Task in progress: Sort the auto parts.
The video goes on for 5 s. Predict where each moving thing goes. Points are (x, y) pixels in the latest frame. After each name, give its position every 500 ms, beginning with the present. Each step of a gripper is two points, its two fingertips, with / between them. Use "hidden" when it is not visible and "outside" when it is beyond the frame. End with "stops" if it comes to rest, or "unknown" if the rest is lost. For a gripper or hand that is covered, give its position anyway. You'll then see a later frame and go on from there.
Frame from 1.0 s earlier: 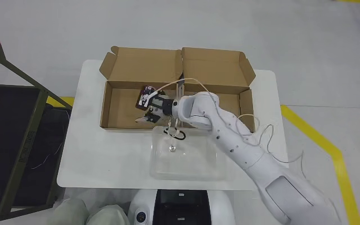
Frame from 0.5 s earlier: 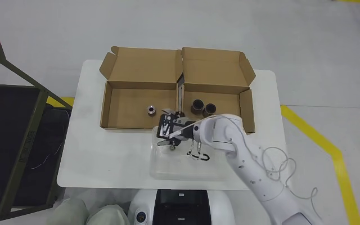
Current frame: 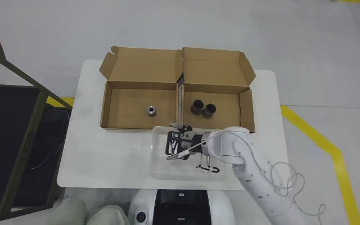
small silver metal socket: hidden hidden hidden hidden hidden (150, 140) (138, 116) (134, 107) (133, 105) (143, 98) (154, 91)
robot's right gripper: (168, 161)/(173, 123) (166, 166)/(168, 131) (169, 161)/(172, 133) (169, 155)/(171, 142) (164, 150)/(165, 147) (154, 145)/(154, 141) (138, 110)/(139, 107) (132, 109)/(133, 105) (133, 108)/(134, 104) (141, 89)/(142, 85) (153, 86)/(154, 83)

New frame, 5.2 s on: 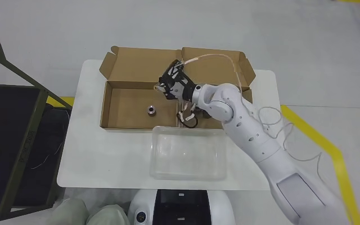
small silver metal socket: (159, 88) (160, 94) (161, 100) hidden hidden hidden hidden (161, 102) stops
robot's right gripper: (157, 85)/(158, 83) (159, 95)/(160, 93) (158, 99)/(160, 97) (156, 104)/(162, 97) (147, 103)/(155, 92) (140, 100)/(147, 86) (158, 113)/(169, 88) (188, 121)/(212, 90) (213, 124)/(245, 101) (240, 136)/(281, 121) (249, 137)/(291, 124)

